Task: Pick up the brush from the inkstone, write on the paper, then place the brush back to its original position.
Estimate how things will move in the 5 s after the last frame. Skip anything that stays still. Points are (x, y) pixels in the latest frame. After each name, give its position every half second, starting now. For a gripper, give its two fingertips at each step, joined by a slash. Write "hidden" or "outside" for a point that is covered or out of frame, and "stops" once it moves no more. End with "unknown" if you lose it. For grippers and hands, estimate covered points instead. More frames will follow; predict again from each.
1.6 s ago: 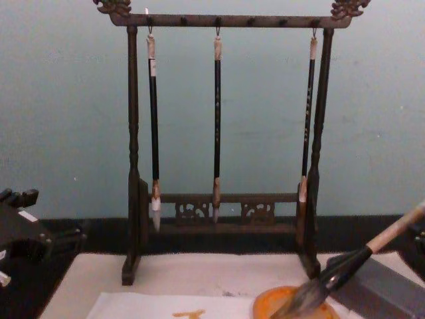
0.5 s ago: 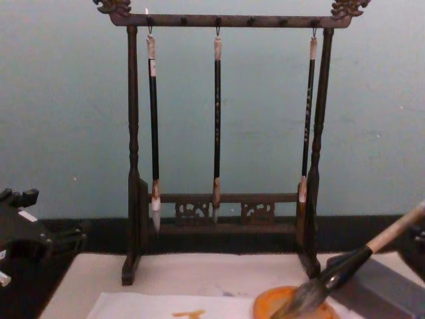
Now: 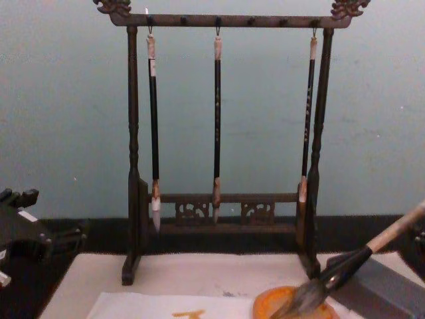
right gripper: (413, 235)/(424, 233) (413, 235)/(424, 233) (413, 235)/(424, 233) (413, 235)/(424, 233) (413, 235)/(424, 233) (411, 229)/(424, 233) (408, 220)/(424, 233) (402, 215)/(424, 236) (393, 212)/(422, 240) (379, 209)/(418, 240) (374, 211)/(413, 243)

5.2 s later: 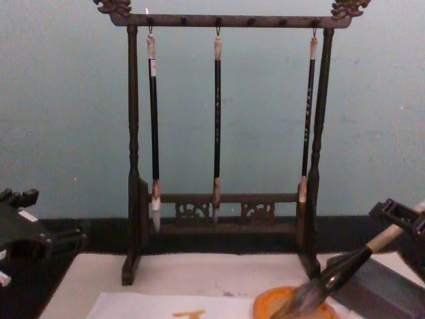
right gripper: (374, 212)/(412, 245) (378, 212)/(415, 246) (377, 212)/(413, 247) (374, 211)/(410, 247) (373, 211)/(408, 247) (373, 211)/(407, 248) (373, 208)/(408, 244) (372, 205)/(408, 240) (375, 207)/(405, 236) (381, 212)/(401, 232) (387, 217)/(397, 227)

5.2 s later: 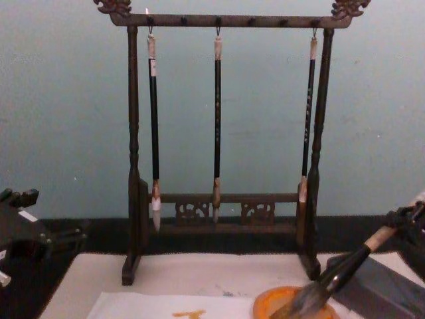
large calligraphy brush with wooden handle: (351, 262) (351, 262) (351, 240) (345, 197) (303, 176) (280, 184) (257, 193) (234, 201) (229, 208) (224, 215) (223, 216)
right gripper: (389, 219)/(396, 225) (389, 219)/(396, 225) (380, 195)/(388, 202) (367, 150)/(376, 156) (319, 124)/(328, 128) (292, 134)/(302, 136) (266, 144)/(277, 144) (239, 154)/(251, 153) (233, 161)/(245, 161) (227, 168)/(240, 167) (227, 169)/(239, 168)

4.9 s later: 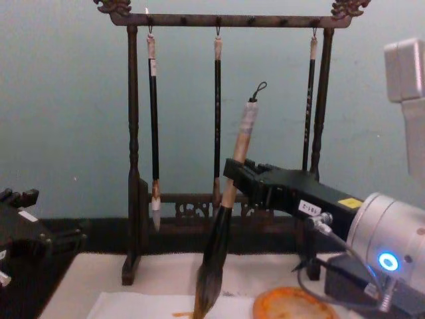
large calligraphy brush with wooden handle: (223, 216) (225, 218) (228, 219) (235, 214) (251, 195) (299, 156) (337, 190) (356, 229) (358, 245) (357, 243) (355, 241)
right gripper: (226, 168)/(239, 167) (228, 171)/(240, 170) (231, 171)/(244, 170) (238, 168)/(250, 166) (256, 150)/(268, 150) (323, 110)/(332, 114) (369, 148)/(378, 154) (392, 186)/(400, 194) (392, 201)/(400, 209) (388, 200)/(396, 208) (384, 199)/(392, 207)

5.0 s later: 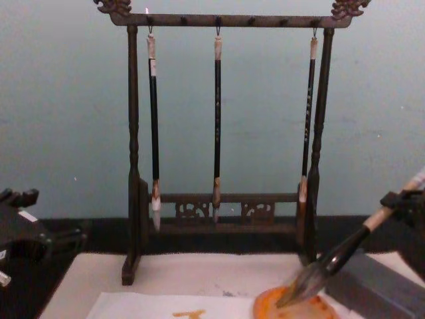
large calligraphy brush with wooden handle: (355, 241) (351, 247) (347, 252) stops
right gripper: (384, 199)/(392, 207) (379, 208)/(388, 216) (377, 213)/(385, 221) (376, 211)/(386, 221) (371, 202)/(398, 232) (368, 197)/(402, 234) (378, 198)/(411, 234) (395, 199)/(424, 231) (369, 199)/(416, 213) (351, 239)/(408, 225) (350, 239)/(408, 225)

